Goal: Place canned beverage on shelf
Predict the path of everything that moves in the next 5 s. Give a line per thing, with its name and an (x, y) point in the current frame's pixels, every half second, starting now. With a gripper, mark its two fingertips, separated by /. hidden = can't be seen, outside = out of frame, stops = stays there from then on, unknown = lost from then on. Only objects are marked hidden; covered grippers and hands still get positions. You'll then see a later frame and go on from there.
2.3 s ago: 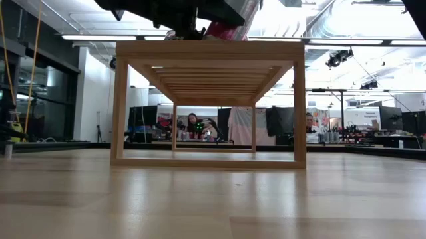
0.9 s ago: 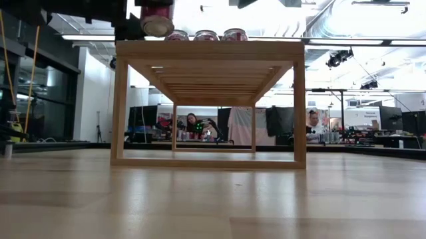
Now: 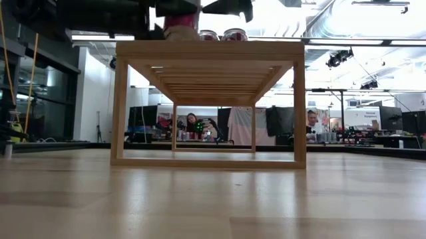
silver and pink beverage can: (182, 12) (190, 7) (197, 2) (189, 11) (177, 25) (173, 33) (171, 41) stops
robot's left gripper: (191, 35)/(196, 12) (203, 26)/(204, 1) (200, 24)/outside outside outside outside stops
robot's right gripper: outside/(203, 10) outside outside outside (166, 11)/(182, 24) (167, 16)/(183, 28) (164, 24)/(182, 37) (164, 25)/(182, 37) (165, 26)/(182, 38) (165, 26)/(183, 38) (165, 25)/(189, 40)

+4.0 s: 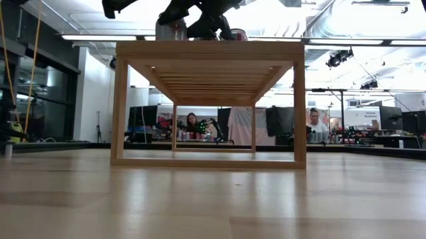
robot's right gripper: (165, 26)/(182, 38) (165, 26)/(183, 38) (165, 24)/(189, 39) (164, 18)/(188, 33) outside/(199, 6) outside (272, 55)/(273, 55) (261, 50)/(262, 50) (255, 44)/(255, 44) (252, 39)/(252, 39) (251, 38)/(251, 38)

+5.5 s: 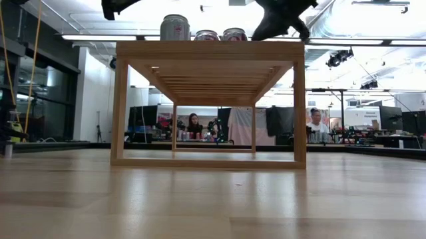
robot's right gripper: (252, 40)/(252, 40) (285, 61)/(285, 61) (274, 60)/(274, 60) (265, 63)/(265, 63) (281, 57)/(281, 57) (288, 28)/(288, 28) outside/(288, 23) outside outside outside outside

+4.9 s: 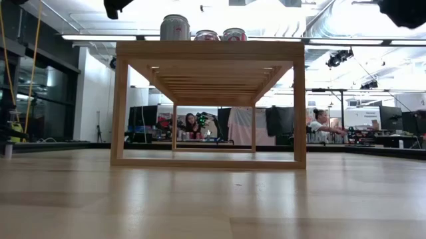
robot's left gripper: outside outside outside outside outside outside (190, 1)/outside outside outside outside outside
robot's right gripper: outside outside outside outside outside outside outside outside/(326, 4) outside outside outside

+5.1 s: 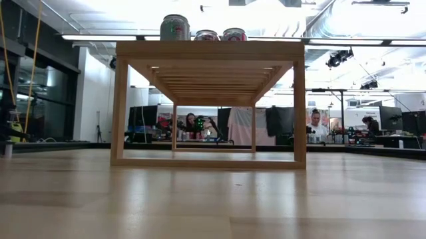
white, pink and yellow beverage can: hidden hidden hidden hidden (218, 14) (213, 29) (210, 37) stops
robot's right gripper: outside outside outside outside (202, 7)/(218, 21) (197, 28)/(214, 36) (195, 31)/(212, 39) stops

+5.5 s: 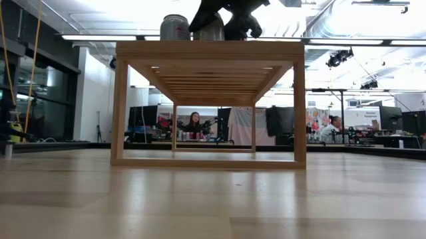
robot's right gripper: (193, 31)/(211, 41) (190, 30)/(214, 43) (204, 3)/(225, 20) outside outside outside outside outside outside outside outside

